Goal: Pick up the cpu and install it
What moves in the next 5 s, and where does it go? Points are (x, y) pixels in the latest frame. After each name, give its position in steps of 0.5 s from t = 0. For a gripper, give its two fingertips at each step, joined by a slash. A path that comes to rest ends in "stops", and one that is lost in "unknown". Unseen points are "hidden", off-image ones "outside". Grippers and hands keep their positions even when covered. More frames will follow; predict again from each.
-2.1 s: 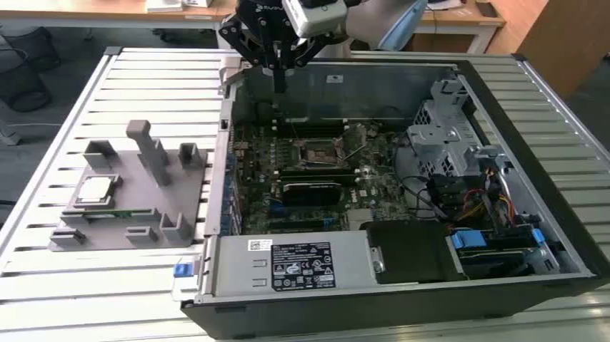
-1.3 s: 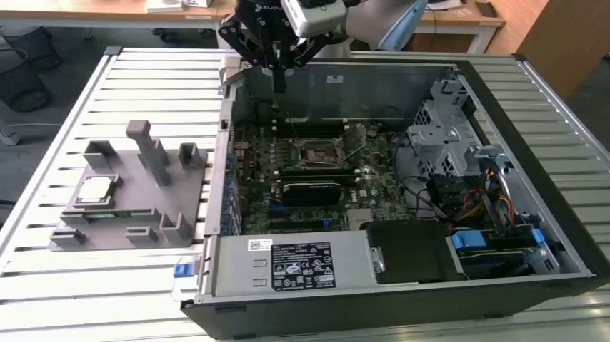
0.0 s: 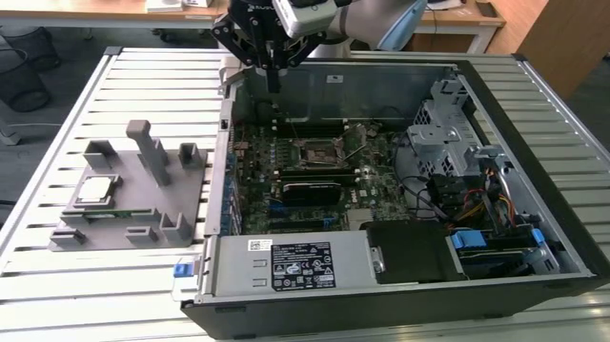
gripper: (276, 94)/(275, 94) (274, 94)/(273, 94) (272, 94)/(271, 94) (270, 94)/(269, 94) (268, 95)/(267, 95) (266, 95)/(265, 95) (264, 95)/(263, 95) (262, 95)/(261, 95) (260, 95)/(259, 95) stops

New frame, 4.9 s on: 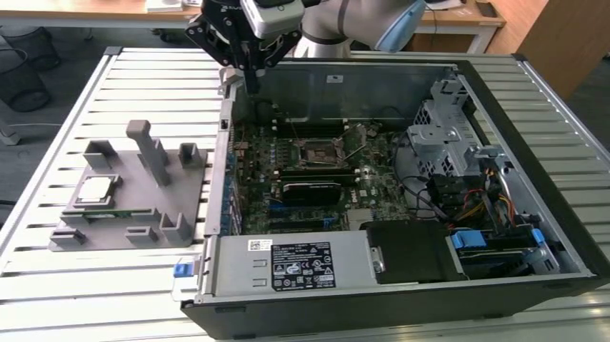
gripper: (255, 95)/(255, 95) (253, 95)/(252, 95) (251, 95)/(250, 95) (248, 95)/(247, 95) (245, 95)/(245, 95) (240, 95)/(239, 95) (234, 96)/(233, 96) (228, 96)/(228, 96) (223, 96)/(223, 96) (219, 97)/(219, 97) (215, 97)/(215, 97)

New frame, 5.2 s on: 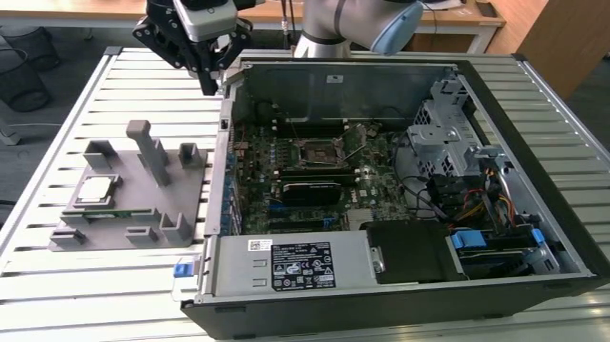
gripper: (214, 97)/(214, 97) (210, 97)/(210, 97) (206, 98)/(206, 98) (201, 98)/(201, 98) (194, 98)/(193, 98) (188, 99)/(188, 99) (182, 100)/(182, 100) (176, 102)/(176, 102) (169, 103)/(169, 103) (160, 104)/(160, 104) (153, 107)/(153, 107)

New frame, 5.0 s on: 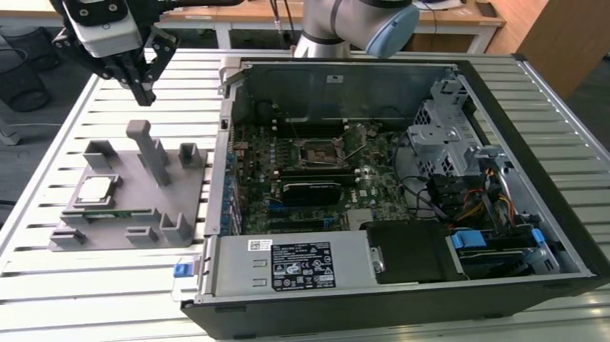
gripper: (153, 107)/(153, 107) (146, 110)/(145, 110) (133, 112)/(133, 112) (121, 112)/(120, 112) (109, 113)/(108, 113) (98, 113)/(97, 113) (85, 114)/(85, 114) (73, 115)/(73, 115) (62, 115)/(62, 115) (53, 116)/(53, 116) (52, 117)/(51, 117)

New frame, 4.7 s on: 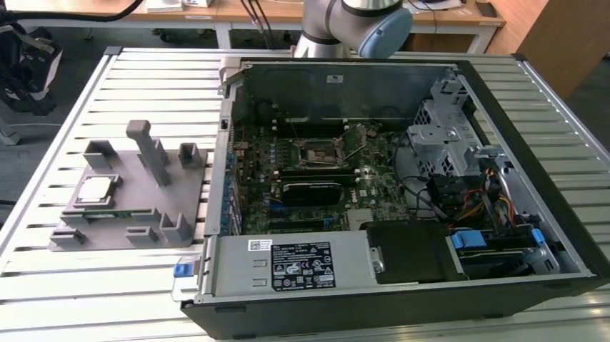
gripper: (52, 116)/(52, 116) (52, 118)/(52, 118) (53, 119)/(53, 119) (55, 122)/(55, 122) (60, 127)/(55, 127) (71, 133)/(48, 132) (77, 139)/(40, 137) (85, 142)/(36, 141) (88, 146)/(39, 145) (88, 149)/(40, 148) (91, 151)/(43, 152)

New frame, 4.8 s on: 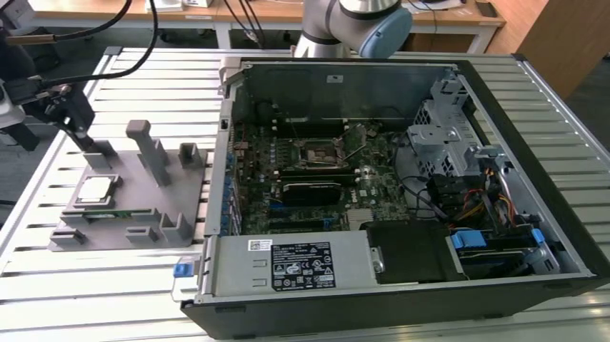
gripper: (89, 150)/(41, 150) (92, 154)/(45, 154) (95, 157)/(48, 159) (98, 161)/(52, 163) (101, 165)/(55, 167) (103, 168)/(59, 170) (106, 172)/(62, 174) (108, 175)/(65, 177) (110, 175)/(67, 177) (110, 178)/(68, 180) (111, 182)/(69, 184)

